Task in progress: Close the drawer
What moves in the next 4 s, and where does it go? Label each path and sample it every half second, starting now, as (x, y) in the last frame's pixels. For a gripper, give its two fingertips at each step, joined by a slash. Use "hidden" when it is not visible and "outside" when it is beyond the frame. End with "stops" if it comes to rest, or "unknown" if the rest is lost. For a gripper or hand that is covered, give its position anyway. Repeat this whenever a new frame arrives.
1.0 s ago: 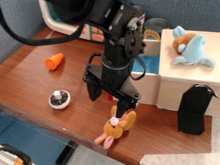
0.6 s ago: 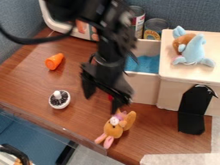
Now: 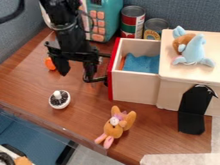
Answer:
wooden drawer with red front and black handle: (132, 71) (132, 71) (132, 71) (132, 71) (137, 71) (148, 72) (166, 73) (178, 74) (180, 74)
black robot gripper: (64, 75)/(89, 79) (59, 73)/(82, 71) (66, 72)/(88, 68) (79, 76)/(98, 73) (90, 78)/(100, 77) (101, 78)/(108, 78) (120, 80)/(126, 79) (133, 83)/(138, 82) (133, 84)/(141, 82)

